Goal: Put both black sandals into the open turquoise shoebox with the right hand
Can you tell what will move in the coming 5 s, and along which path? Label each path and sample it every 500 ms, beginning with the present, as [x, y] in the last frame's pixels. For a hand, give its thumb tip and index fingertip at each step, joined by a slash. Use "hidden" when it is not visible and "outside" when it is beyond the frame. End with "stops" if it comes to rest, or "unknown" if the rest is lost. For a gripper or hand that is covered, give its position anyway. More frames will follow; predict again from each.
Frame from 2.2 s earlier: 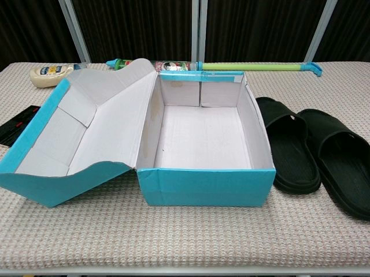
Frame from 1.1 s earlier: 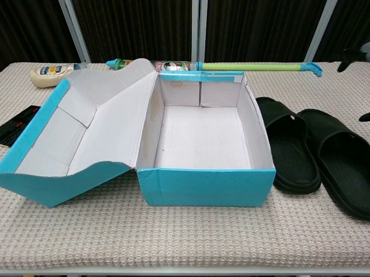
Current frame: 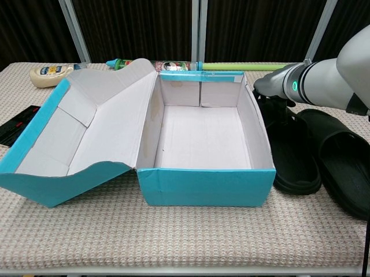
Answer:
black sandal: [287, 145] [287, 144] [283, 128] [286, 91] [269, 61] [217, 60] [185, 85] [164, 106] [166, 113] [172, 120] [179, 129]
turquoise shoebox: [145, 137] [145, 137] [145, 137] [145, 137] [145, 137] [145, 137] [144, 137] [143, 137] [142, 139] [142, 144] [143, 150]
right robot hand: [283, 127]/[256, 103] [281, 124]/[256, 102] [282, 108]/[260, 81] [297, 70]/[275, 40] [286, 40]/[264, 10] [234, 41]/[212, 12] [204, 67]/[185, 39] [187, 92]/[171, 64] [186, 106]/[171, 74] [188, 115]/[173, 81] [190, 123]/[170, 84]

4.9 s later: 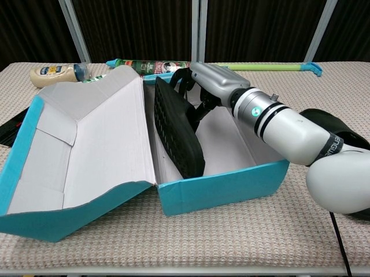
black sandal: [341, 162] [341, 162] [341, 162] [341, 162] [341, 162] [341, 162] [340, 159] [336, 131] [317, 62] [241, 58] [215, 91]
right robot hand: [190, 122]/[171, 88] [188, 127]/[164, 67] [194, 112]/[171, 47] [278, 82]/[265, 25] [356, 140]/[321, 87] [357, 148]/[316, 102] [350, 143]/[317, 108] [346, 107]/[322, 78] [340, 42]/[316, 7] [257, 42]/[237, 9] [232, 71]/[212, 42]

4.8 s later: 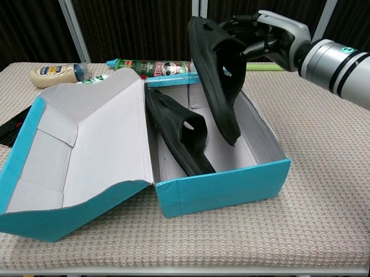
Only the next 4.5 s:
black sandal: [219, 76] [209, 113] [208, 122] [216, 119] [216, 119] [216, 120] [220, 126] stops
right robot hand: [238, 57]/[217, 28] [224, 91]/[203, 63] [224, 108]/[202, 78] [235, 114]/[210, 57] [229, 81]/[199, 25] [202, 93]/[168, 53] [205, 110]/[171, 70] [213, 83]/[184, 47] [273, 65]/[245, 20] outside

